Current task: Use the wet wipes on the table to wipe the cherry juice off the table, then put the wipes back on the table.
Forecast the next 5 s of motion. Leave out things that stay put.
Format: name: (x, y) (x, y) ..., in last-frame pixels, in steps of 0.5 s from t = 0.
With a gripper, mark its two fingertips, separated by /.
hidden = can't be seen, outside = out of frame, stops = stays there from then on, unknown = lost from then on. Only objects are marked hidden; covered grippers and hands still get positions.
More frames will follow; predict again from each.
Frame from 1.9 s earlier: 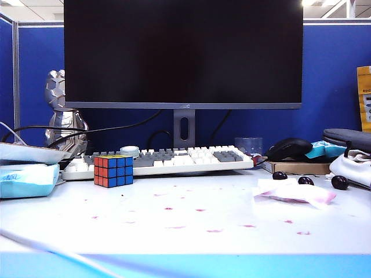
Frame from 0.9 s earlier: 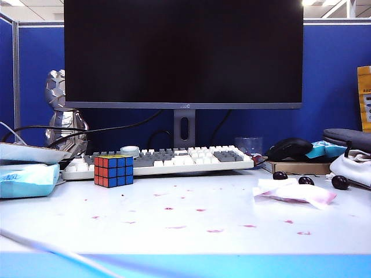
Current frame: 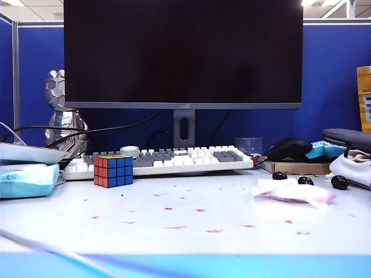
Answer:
pink-stained white wet wipe: (294, 192) (294, 192) (294, 192) (294, 192) (294, 192) (296, 192) (291, 189) (290, 191) (262, 192) (214, 201) (196, 206)
robot's right gripper: outside (289, 46)/(291, 48) (242, 117)/(261, 135) (265, 142)/(300, 156) (264, 166)/(299, 175) (271, 181)/(306, 186) (258, 171)/(292, 180) (278, 192)/(292, 194) (249, 190)/(251, 191) (181, 191)/(183, 192) (198, 210)/(200, 210)

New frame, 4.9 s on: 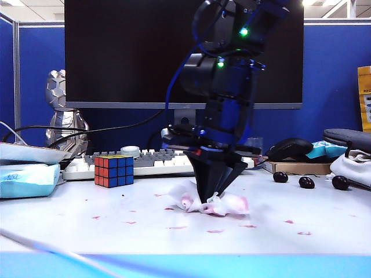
pink-stained white wet wipe: (208, 201) (140, 232) (245, 217) (301, 210) (260, 206) (209, 192) (182, 185) (170, 210) (164, 204) (131, 200) (129, 201)
robot's right gripper: (204, 210)/(206, 210) (129, 242)/(132, 243) (247, 233)/(249, 232) (297, 226)/(300, 225) (308, 240)/(311, 240) (204, 201)/(207, 201) (149, 198)/(152, 199) (178, 204)/(180, 205) (166, 222)/(168, 222) (119, 200)/(122, 200) (138, 211)/(140, 210)

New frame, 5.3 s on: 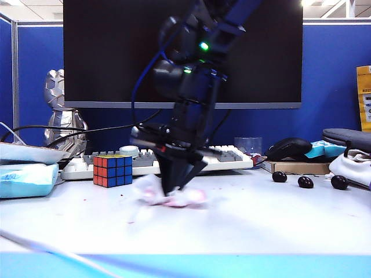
pink-stained white wet wipe: (170, 193) (134, 216) (119, 188) (87, 186) (80, 187) (110, 185) (126, 186) (170, 182) (171, 187) (178, 190) (222, 182)
robot's right gripper: (159, 202)/(162, 203) (127, 227)/(130, 227) (116, 194)/(118, 194) (101, 193)/(103, 193) (57, 191)/(59, 192) (95, 186)/(98, 187) (138, 192)/(140, 193) (136, 190)/(138, 191) (187, 191)/(189, 190) (171, 196)/(173, 197) (222, 187)/(224, 187)

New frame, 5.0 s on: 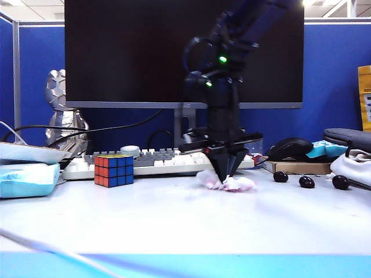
pink-stained white wet wipe: (225, 181) (145, 192) (100, 209) (154, 186) (122, 202) (211, 180) (220, 176) (189, 178) (219, 176) (250, 178) (229, 177)
robot's right gripper: (221, 188)/(223, 188) (140, 198)/(143, 198) (91, 226)/(94, 226) (161, 191)/(163, 191) (107, 219)/(110, 220) (226, 184)/(228, 184) (190, 185)/(192, 185) (196, 183)/(198, 182) (166, 191)/(168, 191) (252, 190)/(254, 190) (206, 196)/(208, 196)

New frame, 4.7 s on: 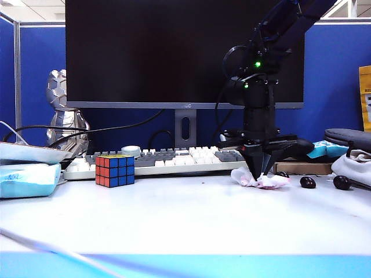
pink-stained white wet wipe: (260, 179) (214, 176) (218, 177) (231, 183) (260, 186) (281, 128) hidden hidden hidden hidden (337, 175)
robot's right gripper: (260, 191)/(261, 190) (196, 192)/(198, 193) (226, 181)/(228, 181) (211, 196)/(213, 197) (251, 199)/(253, 199) (274, 153)/(276, 152) (287, 8)/(289, 8) outside (288, 14)/(290, 14) (332, 130)/(335, 130) (336, 180)/(339, 179)

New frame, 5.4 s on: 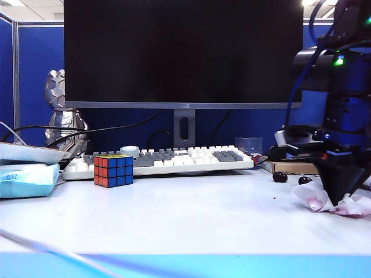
pink-stained white wet wipe: (334, 202) (339, 200) (353, 202) (353, 202) (317, 199) (270, 198) (236, 203) (247, 202) (232, 206) (213, 207) (191, 205)
robot's right gripper: (333, 207)/(335, 207) (348, 201)/(351, 201) (336, 216)/(339, 216) outside (302, 199)/(304, 199) (269, 196)/(272, 197) (212, 217)/(215, 218) (293, 202)/(295, 201) (189, 231)/(191, 231) (243, 204)/(245, 203) (203, 200)/(205, 200)

